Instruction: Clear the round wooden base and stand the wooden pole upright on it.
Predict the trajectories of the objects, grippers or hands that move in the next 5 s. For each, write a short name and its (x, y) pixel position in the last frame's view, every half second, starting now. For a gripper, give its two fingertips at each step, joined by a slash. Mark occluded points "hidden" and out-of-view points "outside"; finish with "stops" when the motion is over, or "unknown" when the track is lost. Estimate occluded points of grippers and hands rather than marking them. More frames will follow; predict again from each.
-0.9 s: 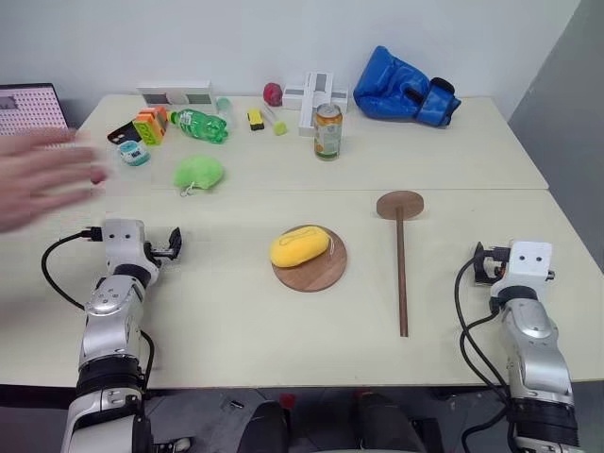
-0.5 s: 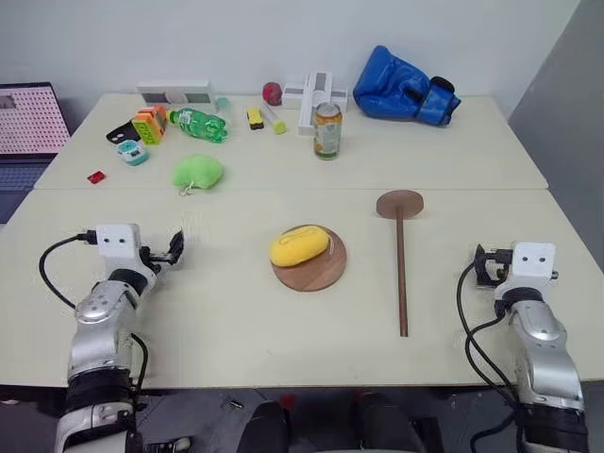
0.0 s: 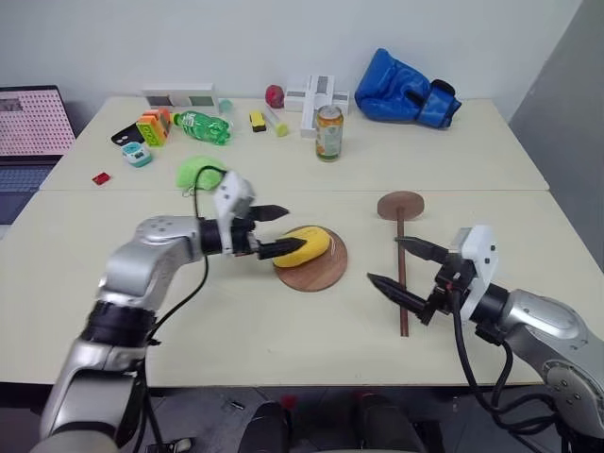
yellow oval sponge: (299, 246) (300, 244) (240, 205) (133, 202) (139, 215) (139, 217) (137, 219) (137, 220) (133, 222) stops
wooden pole with disc top: (401, 241) (401, 241) (401, 241) (401, 241) (401, 241) (401, 241) (401, 241) (401, 241) (398, 241) (400, 218) (374, 174)
left gripper: (307, 242)/(290, 211) (317, 256)/(306, 227) (257, 207)/(240, 193) (144, 199)/(119, 196) (157, 206)/(123, 205) (143, 183)/(93, 184) (283, 259)/(258, 228) (331, 298)/(317, 253) (328, 297)/(314, 252) (327, 289)/(310, 243) (306, 296)/(284, 255)
right gripper: (367, 275)/(394, 239) (350, 280)/(380, 244) (334, 268)/(361, 228) (307, 264)/(327, 216) (311, 265)/(331, 218) (313, 263)/(332, 217) (383, 251)/(392, 239) (396, 254)/(399, 257) (384, 248)/(388, 251) (387, 232)/(391, 235) (361, 198)/(364, 199)

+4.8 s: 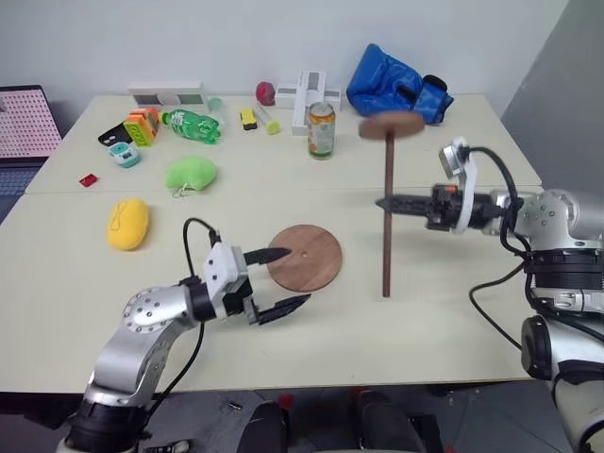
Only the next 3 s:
yellow oval sponge: (127, 224) (136, 219) (142, 216) (142, 216) (145, 218) stops
wooden pole with disc top: (389, 178) (351, 168) (320, 161) (314, 166) (313, 178) (312, 189) (314, 186)
left gripper: (311, 294)/(292, 251) (299, 297)/(273, 260) (290, 300)/(259, 267) (290, 300)/(259, 267) (291, 301)/(260, 267) (292, 299)/(261, 267) (281, 289)/(252, 260)
right gripper: (376, 202)/(378, 205) (338, 193)/(343, 191) (306, 188)/(312, 181) (301, 192)/(307, 185) (301, 202)/(307, 195) (302, 221)/(310, 210) (316, 265)/(334, 237)

